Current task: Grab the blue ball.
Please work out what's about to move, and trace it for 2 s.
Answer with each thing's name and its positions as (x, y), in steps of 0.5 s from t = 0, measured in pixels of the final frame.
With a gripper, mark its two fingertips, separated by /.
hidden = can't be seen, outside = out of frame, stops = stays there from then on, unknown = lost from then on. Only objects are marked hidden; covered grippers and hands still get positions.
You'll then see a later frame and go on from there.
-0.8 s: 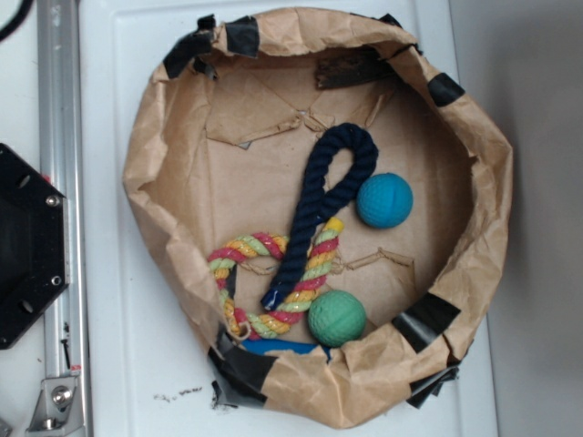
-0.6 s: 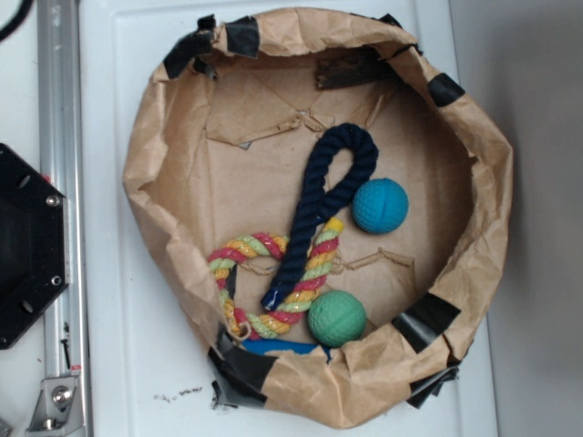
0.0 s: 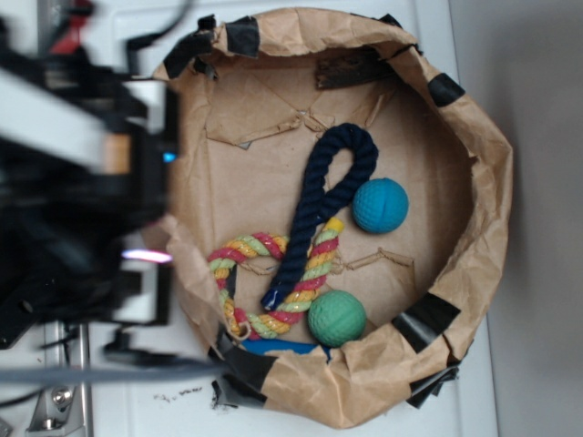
blue ball: (380, 206) (380, 206) hidden hidden (312, 195)
black robot gripper: (146, 271)/(150, 123) (340, 247)/(344, 140) (375, 232)/(381, 179) (334, 235)/(339, 164) (310, 237)/(313, 155)

